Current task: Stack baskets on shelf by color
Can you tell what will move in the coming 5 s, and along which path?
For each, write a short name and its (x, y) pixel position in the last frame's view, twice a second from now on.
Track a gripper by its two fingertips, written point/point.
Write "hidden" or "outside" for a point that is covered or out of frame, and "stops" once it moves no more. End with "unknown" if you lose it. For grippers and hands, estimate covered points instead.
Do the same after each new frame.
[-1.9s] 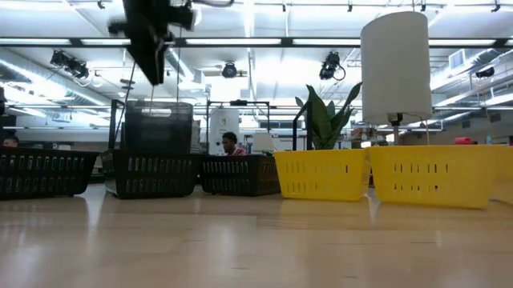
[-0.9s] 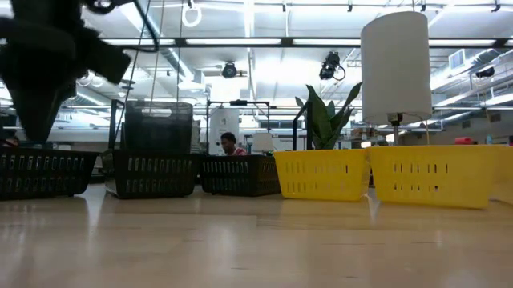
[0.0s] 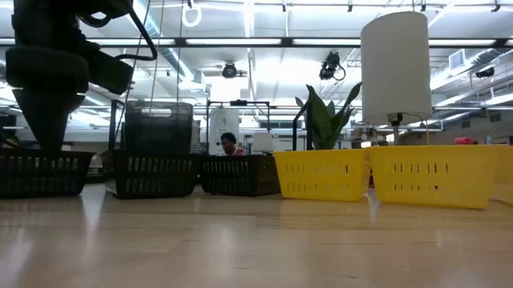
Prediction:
black plastic basket: (38, 174) (26, 155) (40, 124) (51, 86) (117, 54) (126, 102) (135, 149) (139, 168) stops
black plastic basket: (151, 174) (151, 174) (158, 174) (163, 174) (163, 174) (153, 174) (143, 174) (139, 174) stops
robot's left gripper: (53, 159)/(53, 159) (22, 128)/(22, 128) (71, 43)/(71, 42) (66, 32)/(66, 31) (124, 7)/(124, 6) (156, 74)/(156, 73) (147, 119)/(146, 121) (202, 111)/(199, 115) (237, 137)/(231, 146) (245, 156)/(241, 161) (237, 185)/(233, 190)

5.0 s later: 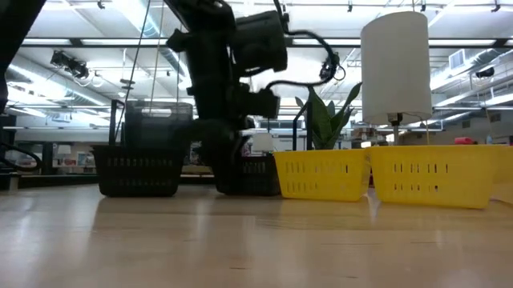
black plastic basket: (139, 168) (139, 168) (139, 168) (139, 168) (138, 168) (138, 168) (137, 168) (137, 168) (136, 168) (135, 167) (188, 133)
black plastic basket: (139, 174) (139, 174) (139, 174) (139, 174) (138, 174) (138, 174) (137, 174) (137, 174) (136, 174) (135, 173) (188, 138)
black plastic basket: (249, 175) (236, 116) (206, 73) (143, 102) (140, 125) (145, 127) (143, 127) (138, 156) (136, 163) (135, 162) (188, 128)
robot's left gripper: (237, 185)/(233, 190) (225, 149)/(225, 149) (184, 94)/(184, 94) (129, 130)/(129, 130) (139, 138)/(139, 138) (144, 136)/(142, 138) (129, 139)/(129, 139) (132, 137)/(129, 138) (137, 172)/(132, 180) (125, 180)/(124, 180) (193, 130)/(193, 130)

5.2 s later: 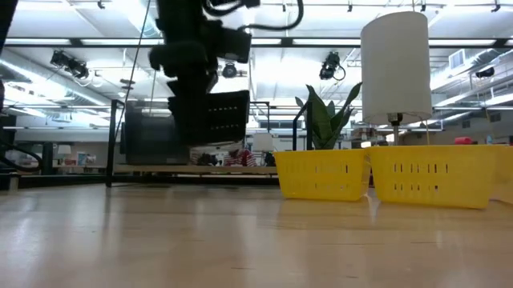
black plastic basket: (210, 119) (206, 143) (210, 146) (207, 149) stops
black plastic basket: (210, 124) (206, 146) (210, 148) (207, 151) stops
black plastic basket: (210, 114) (206, 140) (210, 142) (207, 146) stops
stack of translucent grey bins: (158, 133) (149, 137) (136, 134) (136, 134) (136, 134) (136, 134) (136, 134) (136, 134) (138, 134) (144, 134) (147, 134)
robot's left gripper: (205, 131)/(205, 131) (199, 150)/(199, 150) (204, 153)/(204, 153) (201, 156)/(201, 157) (195, 115)/(194, 116) (164, 97)/(166, 99) (157, 112)/(157, 114) (155, 120)/(155, 121) (166, 125)/(166, 125) (175, 125)/(175, 125) (181, 125)/(181, 125)

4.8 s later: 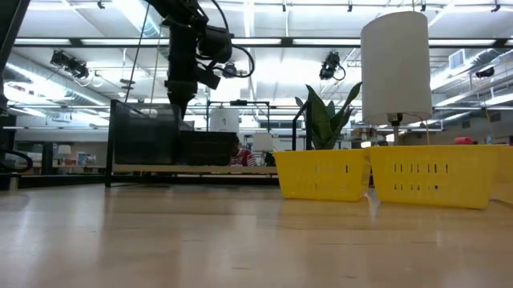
robot's left gripper: (179, 125)/(179, 125) (179, 117)/(179, 117) (190, 104)/(190, 104) (216, 120)/(214, 120) (212, 139)/(209, 145) (208, 139)/(207, 144) (202, 144)/(204, 147) (204, 127)/(208, 131) (259, 57)/(260, 52) (255, 27)/(251, 21) (222, 25)/(219, 17)
robot's right gripper: outside outside outside outside outside outside outside outside outside outside (375, 29)/(376, 42)

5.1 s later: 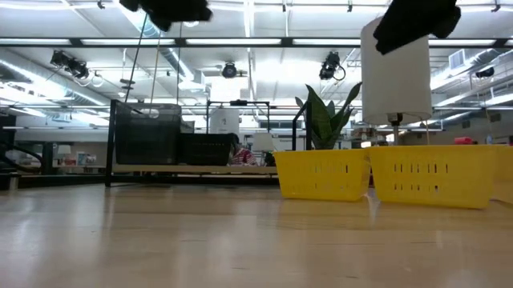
yellow plastic basket: (323, 174) (323, 174) (323, 174) (323, 174) (323, 174) (327, 170) (333, 144) (376, 94) (424, 87) (429, 109) (434, 124)
yellow plastic basket: (434, 175) (434, 175) (434, 175) (434, 175) (435, 175) (438, 173) (443, 171) (443, 175) stops
robot's left gripper: (210, 15)/(206, 6) outside outside (107, 2)/outside (98, 10)/(97, 9) (91, 8)/(86, 4) (107, 25)/(106, 24) stops
robot's right gripper: (376, 40)/(376, 52) (391, 63)/(392, 76) (347, 98)/(352, 106) (304, 131)/(314, 130) (297, 163)/(306, 159) (301, 167)/(303, 167) (316, 133)/(316, 133) (354, 70)/(354, 70) (405, 76)/(405, 75) (406, 107)/(406, 107) (414, 120)/(413, 119)

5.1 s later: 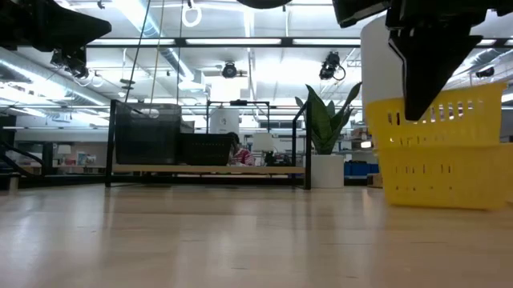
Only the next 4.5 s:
yellow plastic basket: (435, 126) (442, 167) stops
yellow plastic basket: (511, 175) (511, 175) (511, 175) (511, 175) (511, 175) (511, 163) (493, 110) (459, 94) (446, 108) (443, 150)
robot's right gripper: (412, 121)/(412, 119) (455, 101)/(447, 98) outside/(502, 69) outside outside outside outside (438, 73)/(438, 73) (428, 101)/(427, 101) (443, 113)/(440, 111)

